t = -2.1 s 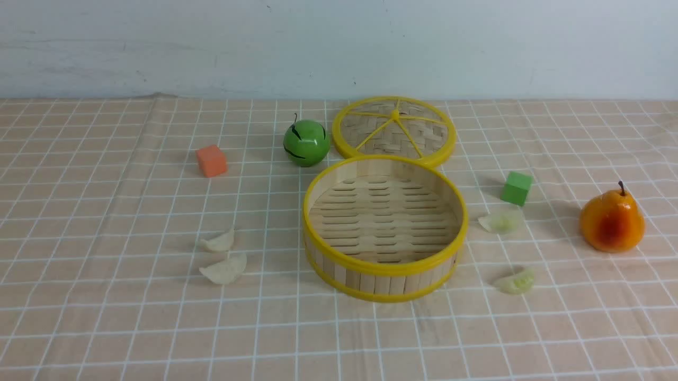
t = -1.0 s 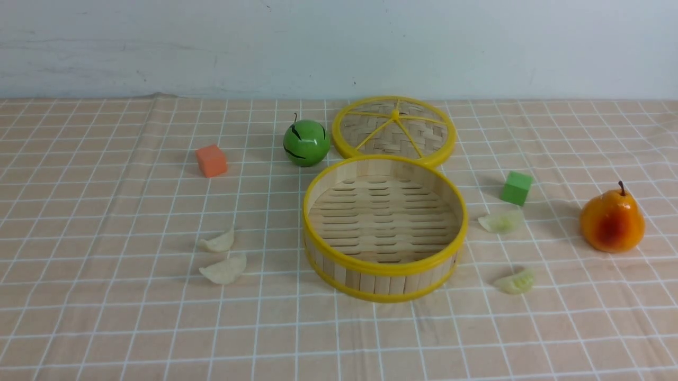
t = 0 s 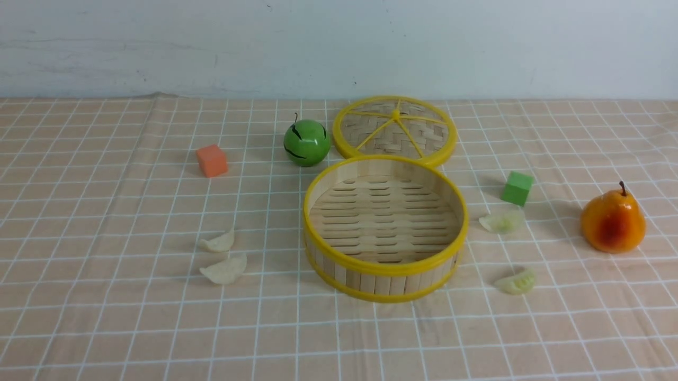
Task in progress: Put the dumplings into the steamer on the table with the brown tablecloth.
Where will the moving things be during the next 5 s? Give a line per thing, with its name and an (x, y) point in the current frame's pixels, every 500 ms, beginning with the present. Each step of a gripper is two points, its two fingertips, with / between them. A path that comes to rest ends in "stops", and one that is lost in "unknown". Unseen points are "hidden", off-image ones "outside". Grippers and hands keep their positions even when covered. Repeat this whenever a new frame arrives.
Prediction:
white dumpling: (224, 270) (224, 270) (224, 270) (224, 270) (223, 269) (247, 248) (346, 199) (359, 242) stops
robot's left gripper: outside outside (40, 274)/(40, 274) (223, 242)/(223, 242) (216, 257)/(245, 267) (232, 244)/(249, 247) (356, 192)/(373, 194) (354, 215)/(386, 227) (221, 200)/(259, 205) (216, 245)/(233, 251) (323, 160)/(341, 166)
robot's right gripper: outside outside (676, 340)/(676, 340) (590, 341)/(591, 341) (587, 342)/(589, 341) (584, 338)/(587, 337) (570, 338)/(574, 336) (568, 339)/(573, 337) (567, 337)/(572, 335) (560, 345)/(567, 342) (549, 354)/(556, 352)

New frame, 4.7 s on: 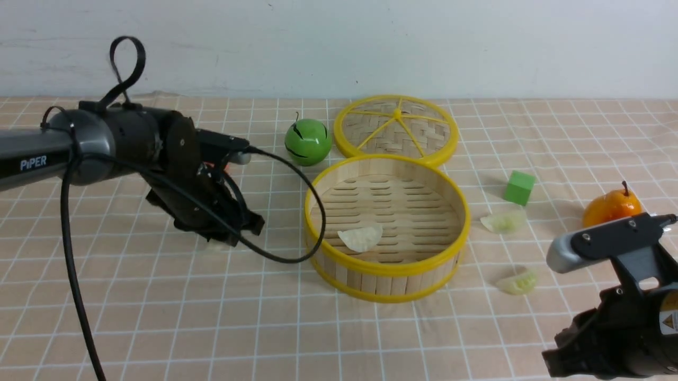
white dumpling: (218, 241) hidden (350, 212) stops
pale green dumpling: (503, 221) (503, 221) (503, 221) (503, 221) (503, 221) (504, 218) (505, 203) (467, 200) (389, 207) (375, 198) (375, 198)
robot's left gripper: (224, 233)/(241, 238) (340, 175)/(357, 182) (335, 157)/(365, 168) (153, 119)/(153, 119) outside (113, 355)/(113, 355) (115, 351)/(115, 351) (117, 348)/(117, 348) (118, 351)/(119, 351) stops
robot's right gripper: (558, 347)/(565, 345) (543, 359)/(550, 357) (542, 364)/(550, 363) outside/(563, 380) (513, 235)/(557, 227) (488, 206)/(525, 207) (487, 220)/(507, 221) (440, 157)/(459, 158) (374, 198)/(406, 195) (497, 172)/(535, 165) (496, 282)/(531, 286)

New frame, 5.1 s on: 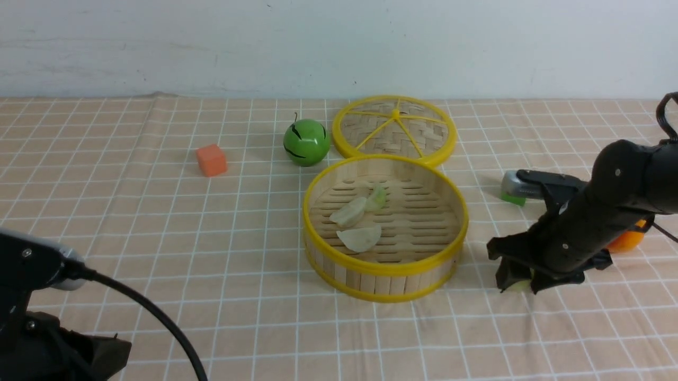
pale green dumpling: (516, 282) (468, 233) (424, 215) (404, 231) stops
robot's right gripper: (497, 286)/(529, 289) (499, 277)/(516, 277) (397, 211)/(411, 207) (381, 182)/(415, 173) (622, 62)/(635, 53) (652, 340)/(652, 340) outside outside outside outside outside

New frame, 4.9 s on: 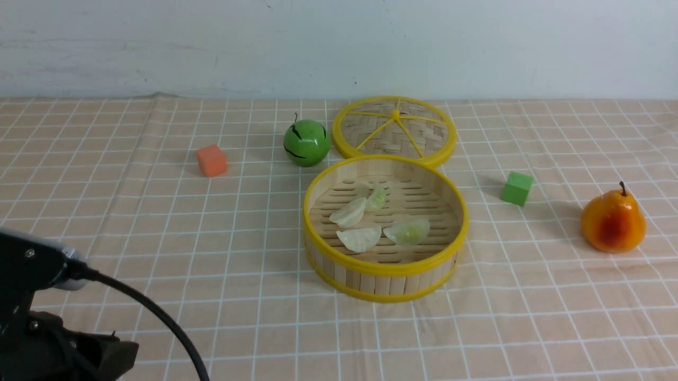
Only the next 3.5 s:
robot's left gripper: (116, 348)/(131, 353) (115, 348)/(132, 353) (106, 375)/outside outside outside stops

